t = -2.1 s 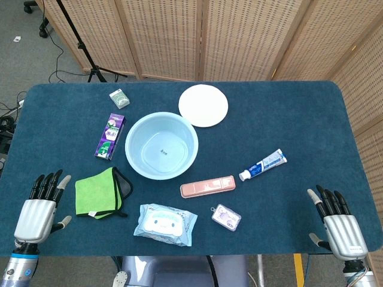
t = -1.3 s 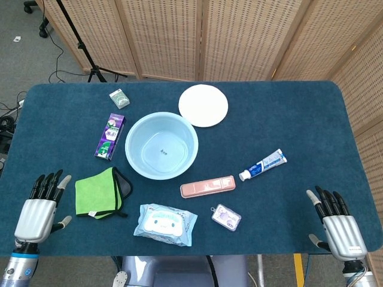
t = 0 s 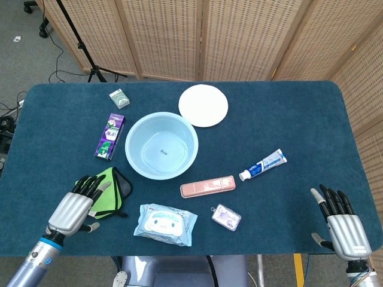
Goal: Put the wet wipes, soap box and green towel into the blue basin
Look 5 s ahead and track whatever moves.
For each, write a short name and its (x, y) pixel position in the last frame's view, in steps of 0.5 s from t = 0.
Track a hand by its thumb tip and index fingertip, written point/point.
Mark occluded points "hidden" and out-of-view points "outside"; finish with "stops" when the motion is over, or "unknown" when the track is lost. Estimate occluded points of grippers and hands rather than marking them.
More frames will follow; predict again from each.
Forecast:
light blue wet wipes pack: (166, 224) (166, 224) (166, 224) (166, 224) (166, 224) (166, 224) (166, 223) (165, 216) (165, 205) (162, 183) (153, 154)
left robot hand: (99, 224)/(110, 183) (117, 227)/(131, 185) (133, 233)/(152, 194) (142, 238)/(163, 200) (153, 242)/(174, 205) (160, 241)/(181, 206) (162, 239)/(179, 208) (163, 230)/(177, 201) (162, 220)/(174, 189) (159, 200)/(170, 168) (153, 171)/(163, 139)
right robot hand: (313, 234)/(312, 190) (312, 234)/(311, 190) (314, 233)/(313, 189) (315, 232)/(314, 188) (316, 232)/(316, 187) (317, 231)/(319, 186) (318, 231)/(320, 186) (317, 231)/(320, 186) (318, 231)/(320, 186) (317, 232)/(319, 187) (316, 233)/(317, 188)

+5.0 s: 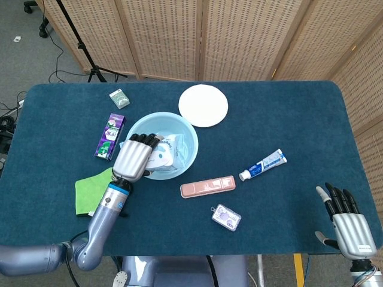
light blue wet wipes pack: (153, 154) (152, 141) (157, 147) (160, 151) stops
left robot hand: (153, 171)/(163, 139) (153, 159)/(159, 128) (153, 165)/(163, 132) (152, 165)/(159, 131) (139, 169)/(148, 135) (106, 173)/(118, 137) (88, 189)/(96, 151) (72, 208)/(75, 170) (66, 216)/(69, 178) stops
right robot hand: (316, 233)/(317, 188) (315, 231)/(317, 187) (315, 230)/(316, 186) (314, 231)/(316, 186) (315, 231)/(316, 187) (314, 232)/(315, 187) (314, 233)/(314, 188) (312, 235)/(310, 190) (300, 239)/(295, 195) (276, 242)/(268, 198) (262, 244)/(252, 201)

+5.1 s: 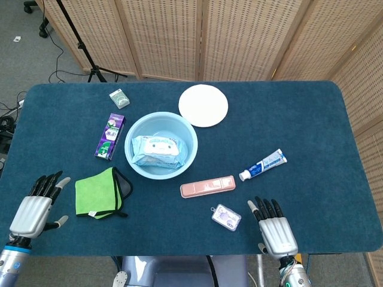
right robot hand: (259, 244)/(249, 202) (250, 244)/(239, 202) (245, 242)/(234, 202) (241, 239)/(230, 201) (238, 236)/(228, 200) (236, 234)/(226, 199) (235, 233)/(226, 200) (234, 233)/(225, 203) (233, 233)/(225, 207) (234, 232)/(227, 207) (237, 227)/(230, 202)

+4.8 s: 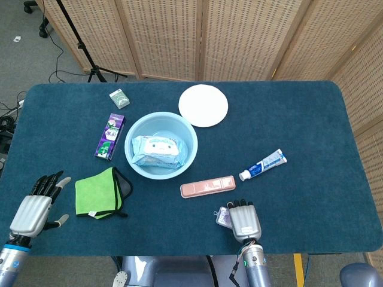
clear lavender soap box: (230, 219) (234, 209) (234, 196) (224, 184) (218, 167) (197, 171) (174, 175) (159, 172) (157, 170) (159, 167) (161, 166)
left robot hand: (68, 215)/(70, 178) (68, 215)/(70, 178) (69, 217)/(72, 179) (72, 218)/(76, 182) (76, 221)/(81, 185) (74, 218)/(78, 181) (73, 216)/(76, 180) (74, 216)/(77, 180) (74, 217)/(77, 180) stops
right robot hand: (236, 230)/(229, 204) (239, 221)/(233, 195) (238, 207)/(233, 182) (229, 196)/(221, 170) (223, 179)/(217, 154) (202, 182)/(195, 158) (178, 186)/(170, 163) (162, 184)/(153, 161) (159, 181)/(151, 157) (156, 179)/(149, 150) (174, 176)/(165, 143)

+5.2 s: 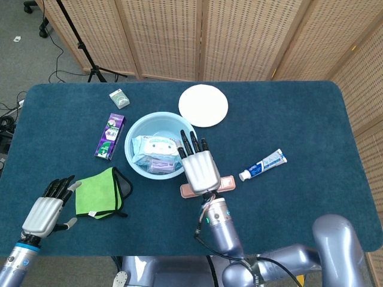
green towel with black trim: (102, 194) (102, 194) (102, 194) (102, 194) (102, 194) (102, 194) (102, 194) (102, 194) (103, 194) (106, 194) (109, 181)
left robot hand: (76, 219)/(81, 182) (82, 222)/(88, 187) (82, 222)/(88, 187) (86, 225)/(92, 190) (88, 225)/(95, 190) (86, 212)/(94, 177) (88, 204)/(97, 169) (88, 204)/(98, 170) (88, 205)/(98, 175) (90, 201)/(97, 180) (93, 186)/(98, 167)
right robot hand: (186, 175)/(177, 141) (252, 192)/(244, 152) (295, 218)/(296, 178) (312, 231)/(314, 191) stops

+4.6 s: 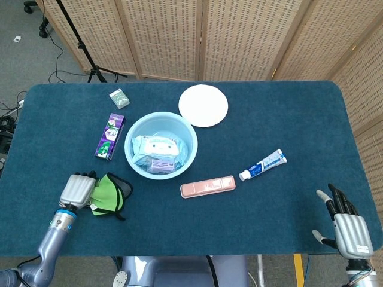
green towel with black trim: (107, 194) (109, 177) (117, 157) (133, 137) (147, 136) (157, 139) (166, 137) (174, 130) stops
left robot hand: (91, 200)/(97, 181) (94, 182)/(99, 163) (100, 164)/(104, 142) (115, 147)/(117, 124) (130, 145)/(132, 124) (141, 147)/(142, 123) (142, 148)/(141, 113) (129, 150)/(129, 113) (103, 175)/(107, 138) (84, 203)/(86, 166) (81, 209)/(80, 172)
right robot hand: (314, 231)/(317, 191) (314, 231)/(318, 191) (314, 231)/(318, 191) (315, 230)/(320, 191) (318, 229)/(323, 189) (319, 228)/(325, 188) (319, 227)/(325, 188) (318, 228)/(324, 189) (317, 229)/(321, 190) stops

